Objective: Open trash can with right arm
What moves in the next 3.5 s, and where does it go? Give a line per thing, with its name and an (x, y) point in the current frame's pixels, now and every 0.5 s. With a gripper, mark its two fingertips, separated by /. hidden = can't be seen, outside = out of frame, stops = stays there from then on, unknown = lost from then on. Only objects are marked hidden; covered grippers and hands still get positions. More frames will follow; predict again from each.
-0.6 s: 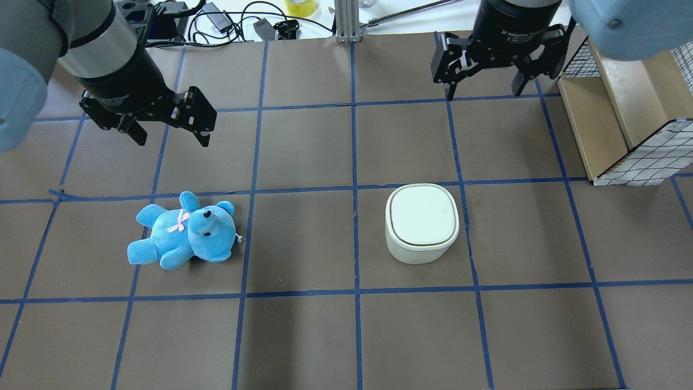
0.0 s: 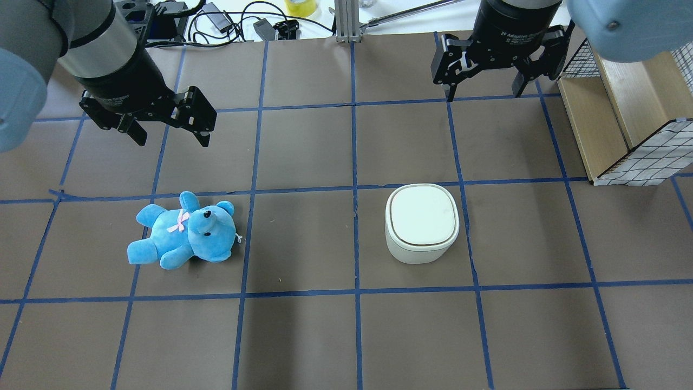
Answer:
robot's right gripper: (451, 97)/(513, 93) (447, 106)/(508, 102) (451, 142)/(483, 140) (445, 189)/(445, 189) (438, 208)/(438, 208) (438, 210)/(438, 210) (432, 175)/(461, 171) (431, 123)/(492, 117)

